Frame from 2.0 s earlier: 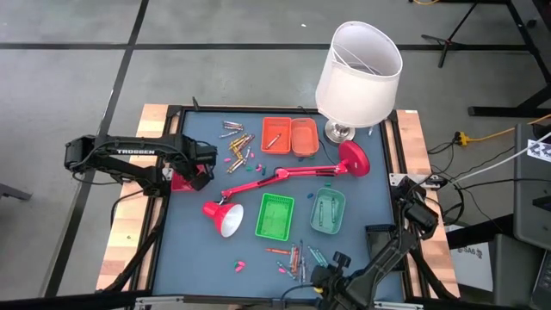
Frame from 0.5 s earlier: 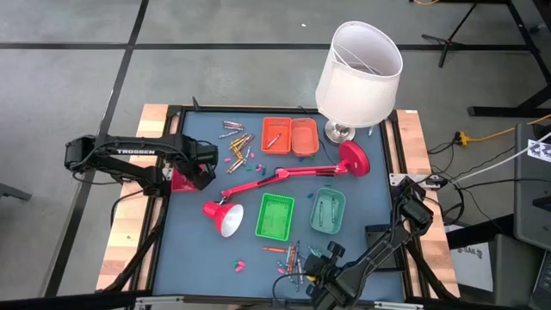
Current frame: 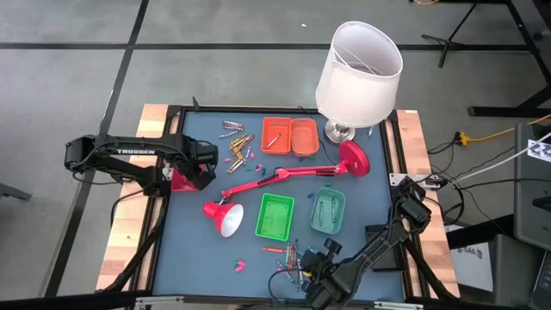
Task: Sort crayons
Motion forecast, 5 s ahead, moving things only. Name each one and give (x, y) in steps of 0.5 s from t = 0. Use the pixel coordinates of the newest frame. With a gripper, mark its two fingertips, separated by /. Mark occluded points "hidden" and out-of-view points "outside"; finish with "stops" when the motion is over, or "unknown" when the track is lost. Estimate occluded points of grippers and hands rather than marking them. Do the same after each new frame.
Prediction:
dark green crayon: (305, 260) (304, 256) (293, 240) (281, 229) (273, 226) stops
robot's right gripper: (311, 261)/(312, 260) (310, 259)/(311, 258) (301, 244)/(301, 243) (287, 226)/(288, 225) (280, 221)/(282, 216) (283, 239)/(285, 232) (302, 261)/(304, 254) (304, 259)/(306, 253) stops

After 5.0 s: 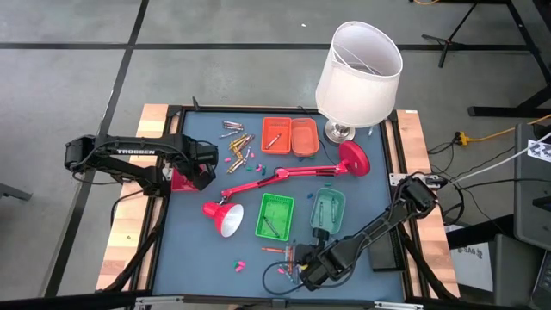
robot's left gripper: (189, 172)/(192, 175) (189, 172)/(192, 175) (189, 172)/(192, 175) (189, 172)/(192, 175) (189, 168)/(192, 171) (203, 165)/(206, 169) (233, 155)/(235, 159) (242, 149)/(244, 154) stops
robot's right gripper: (305, 256)/(305, 256) (310, 245)/(310, 245) (308, 249)/(308, 249) (303, 255)/(305, 248) (306, 254)/(307, 247) (306, 254)/(307, 247) (307, 254)/(308, 249) (306, 253)/(307, 251) (307, 250)/(307, 249) (326, 221)/(326, 220) (335, 205)/(336, 204)

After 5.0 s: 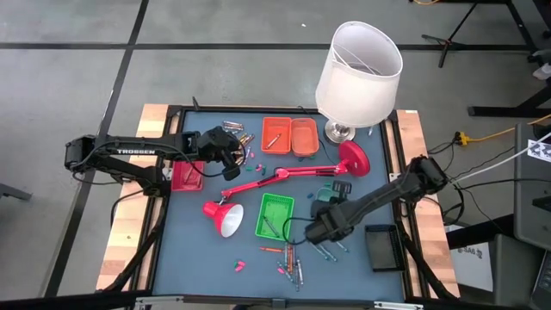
gold crayon: hidden hidden hidden hidden hidden hidden hidden hidden (278, 140) (294, 137) (298, 138)
robot's left gripper: (241, 151)/(243, 155) (238, 153)/(240, 157) (237, 160)/(239, 164) (234, 162)/(236, 166) (233, 161)/(235, 165) (234, 161)/(235, 164) (234, 162)/(234, 163) (253, 149)/(253, 149) (285, 133)/(285, 133) (300, 134)/(300, 134) (298, 132)/(300, 133)
robot's right gripper: (335, 205)/(336, 204) (332, 206)/(332, 202) (329, 208)/(330, 202) (329, 208)/(330, 202) (329, 208)/(330, 202) (329, 208)/(330, 203) (331, 208)/(332, 202) (337, 212)/(339, 205) (336, 213)/(338, 207) (332, 216)/(334, 210) (330, 241)/(331, 235)

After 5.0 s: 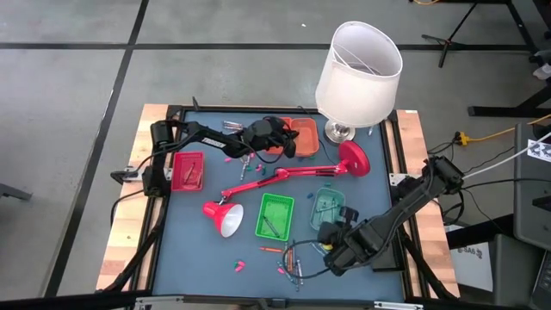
robot's left gripper: (298, 132)/(300, 133) (298, 131)/(301, 134) (298, 132)/(301, 135) (300, 132)/(302, 136) (300, 135)/(302, 140) (264, 156)/(264, 161) (248, 183)/(247, 189) (246, 215)/(244, 221) (261, 246)/(259, 252) (264, 250)/(262, 256) (265, 246)/(264, 252)
robot's right gripper: (330, 241)/(331, 235) (341, 250)/(343, 244) (340, 248)/(342, 243) (341, 249)/(342, 246) (341, 249)/(342, 248) (341, 259)/(341, 258) (332, 237)/(333, 236) (324, 214)/(324, 213) (326, 213)/(326, 211) (327, 213)/(327, 211) (324, 214)/(327, 205)

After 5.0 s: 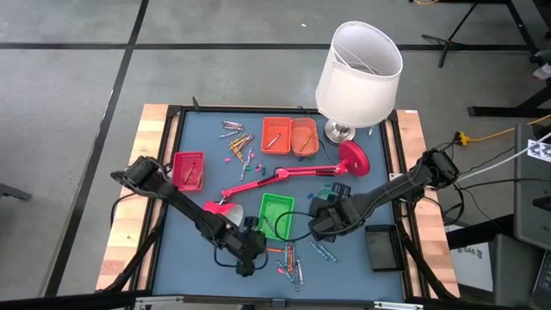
orange crayon: (272, 250) (272, 250) (275, 248) (278, 247) (280, 246) (281, 245) (283, 245) (286, 245) (311, 243) (354, 243) (378, 252)
robot's left gripper: (265, 246)/(264, 252) (265, 248)/(264, 251) (264, 249)/(264, 249) (268, 247)/(268, 247) (276, 245)/(276, 245) (279, 246)/(279, 247) (280, 243)/(280, 244) (280, 243)/(280, 244) (280, 240)/(279, 247) (280, 240)/(279, 247) (278, 249)/(277, 255)
robot's right gripper: (324, 214)/(327, 205) (322, 217)/(325, 209) (308, 233)/(309, 223) (292, 254)/(290, 243) (290, 253)/(289, 243) (291, 249)/(290, 238) (292, 249)/(291, 240) (291, 245)/(291, 244) (313, 244)/(313, 243) (364, 251)/(365, 249) (386, 253)/(387, 251)

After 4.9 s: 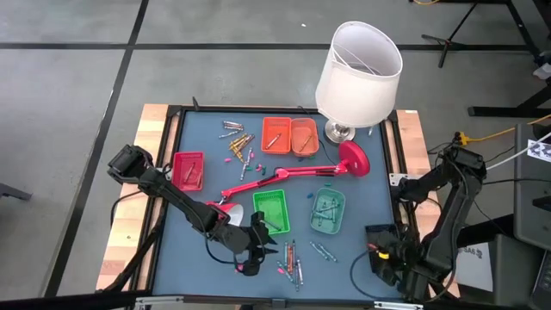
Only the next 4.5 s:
robot's left gripper: (279, 246)/(278, 253) (282, 256)/(280, 264) (281, 259)/(279, 268) (281, 260)/(278, 269) (280, 264)/(277, 273) (283, 263)/(279, 271) (282, 261)/(277, 268) (281, 258)/(277, 265) stops

